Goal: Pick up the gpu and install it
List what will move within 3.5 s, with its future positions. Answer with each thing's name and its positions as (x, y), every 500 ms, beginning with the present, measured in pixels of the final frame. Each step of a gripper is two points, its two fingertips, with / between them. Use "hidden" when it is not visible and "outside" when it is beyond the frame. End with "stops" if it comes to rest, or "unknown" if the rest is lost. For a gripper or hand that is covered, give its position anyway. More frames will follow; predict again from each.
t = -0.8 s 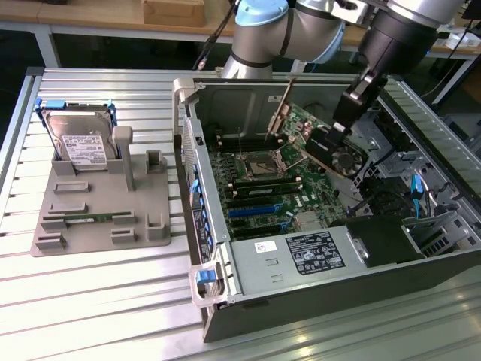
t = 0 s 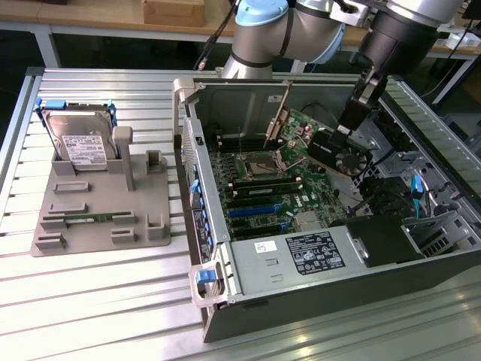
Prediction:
green graphics card: (319, 140) (320, 141) (322, 143) (323, 145) (324, 147) (326, 148) (323, 144) (320, 139)
gripper: (339, 139)/(337, 143) (341, 139)/(340, 144) (342, 140)/(341, 145) (343, 140)/(344, 146) (344, 141)/(345, 147) (345, 141)/(348, 147) (340, 132)/(343, 139) (338, 131)/(342, 138)

